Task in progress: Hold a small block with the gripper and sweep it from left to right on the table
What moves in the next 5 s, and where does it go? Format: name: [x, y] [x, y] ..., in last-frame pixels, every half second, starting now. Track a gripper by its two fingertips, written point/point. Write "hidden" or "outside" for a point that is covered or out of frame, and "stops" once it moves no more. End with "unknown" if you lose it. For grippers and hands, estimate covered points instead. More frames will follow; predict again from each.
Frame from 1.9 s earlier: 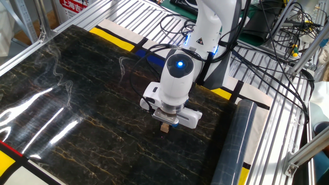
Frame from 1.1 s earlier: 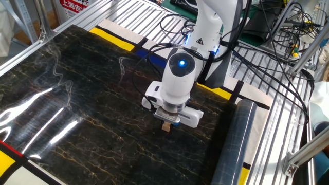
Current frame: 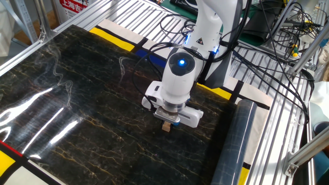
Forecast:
small wooden block: [167, 126] [167, 126] [167, 126] [167, 126] [167, 124] [168, 117] [168, 119] [168, 122] [168, 124] stops
gripper: [164, 125]/[170, 127] [164, 125]/[170, 128] [164, 125]/[170, 128] [164, 125]/[170, 128] [165, 124]/[170, 127] [166, 115]/[172, 117] [166, 117]/[171, 120] [166, 120]/[171, 123] [165, 122]/[171, 124] stops

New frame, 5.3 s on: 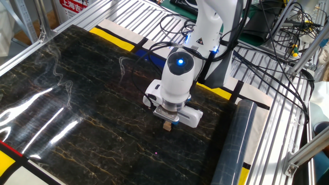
small wooden block: [168, 126] [171, 126] [172, 125] [172, 124] [170, 124] [168, 124] [168, 124] [172, 126] [181, 125] [182, 125] [185, 126]
gripper: [165, 124]/[171, 126] [169, 124]/[175, 126] [173, 123]/[178, 126] [171, 123]/[177, 126] [166, 122]/[171, 125] [166, 123]/[171, 125] [167, 124]/[172, 126] [169, 124]/[174, 127] [180, 124]/[186, 127] [181, 124]/[186, 127] [184, 125]/[189, 128]

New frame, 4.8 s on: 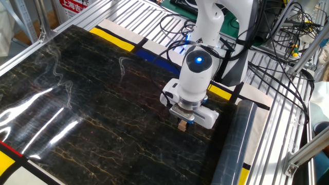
small wooden block: [182, 125] [188, 127] [188, 128] [187, 130] [186, 131] [186, 134] stops
gripper: [180, 124]/[186, 127] [186, 125]/[191, 128] [186, 127]/[191, 130] [184, 129]/[190, 132] [183, 129]/[189, 132] [183, 129]/[189, 132] [183, 129]/[189, 132] [178, 126]/[194, 135] [169, 125]/[190, 136] [157, 124]/[178, 134] [153, 123]/[174, 133]

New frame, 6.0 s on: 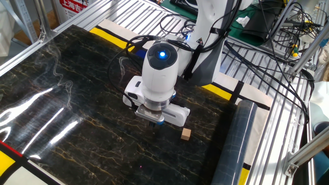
gripper: [153, 124]/[157, 126] [145, 117]/[145, 117] [132, 107]/[132, 107] [126, 103]/[126, 103] [128, 99]/[128, 99] [131, 94]/[131, 94] [132, 95]/[132, 95] [132, 95]/[132, 95] [132, 95]/[132, 95] [129, 92]/[129, 92] [125, 86]/[125, 86]

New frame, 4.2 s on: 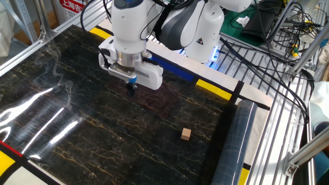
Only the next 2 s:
gripper: [132, 95]/[132, 95] [127, 90]/[127, 90] [125, 86]/[125, 86] [125, 85]/[125, 85] [128, 83]/[128, 83]

